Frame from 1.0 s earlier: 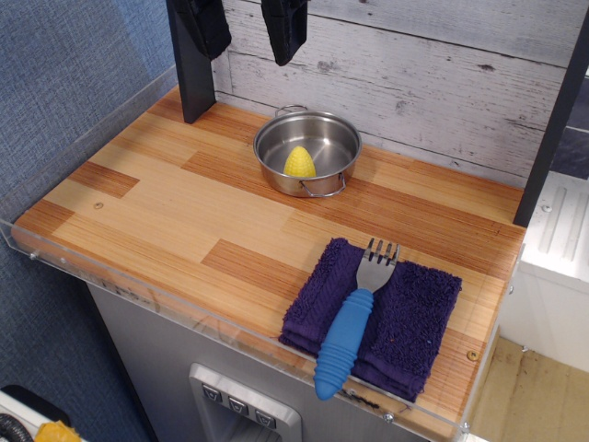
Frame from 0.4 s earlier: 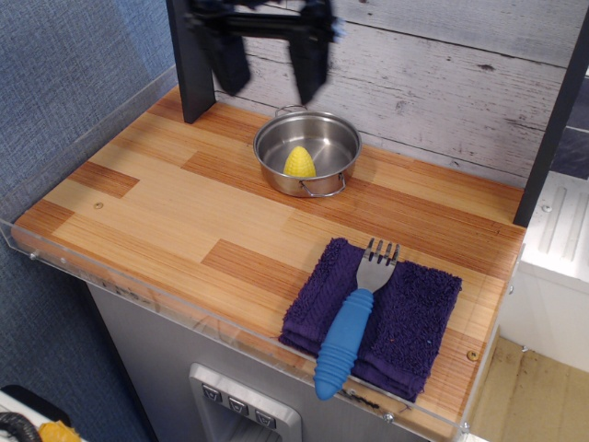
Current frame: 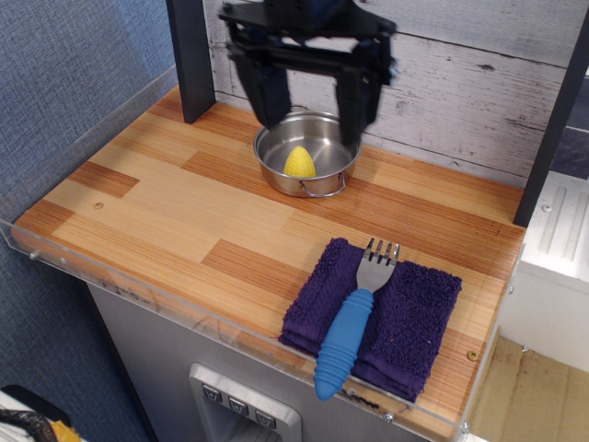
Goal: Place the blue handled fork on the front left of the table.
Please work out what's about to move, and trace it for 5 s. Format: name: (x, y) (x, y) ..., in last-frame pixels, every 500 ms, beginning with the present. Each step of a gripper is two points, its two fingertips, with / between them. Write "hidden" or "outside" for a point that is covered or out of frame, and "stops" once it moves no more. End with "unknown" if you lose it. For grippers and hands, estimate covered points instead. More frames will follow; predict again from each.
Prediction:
blue handled fork: (354, 320) (354, 320) (354, 320) (354, 320) (354, 320) (354, 320) (355, 320) (358, 321) (366, 309) (354, 258) (272, 187)
black robot gripper: (272, 125)/(349, 144) (308, 194)/(390, 223) (350, 202)/(428, 231) (354, 226)/(429, 258) (341, 255)/(418, 292) (339, 284)/(415, 322) (340, 311)/(408, 347) (336, 320)/(392, 353) (349, 310)/(384, 331) (338, 257)/(374, 275) (259, 184)/(291, 197)

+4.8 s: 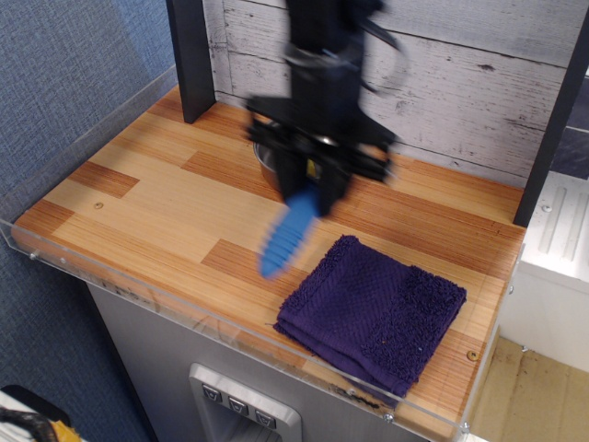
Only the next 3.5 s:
blue handled fork: (305, 204) (224, 161) (152, 154) (128, 178) (133, 188) (153, 201) (160, 204) (161, 204)
black robot gripper: (291, 202)/(325, 215) (212, 158)/(241, 169) (140, 154)/(167, 164) (115, 179)/(140, 188) (118, 192)/(143, 201) (122, 196)/(166, 205) (113, 132)/(174, 141) (144, 85)/(214, 96)

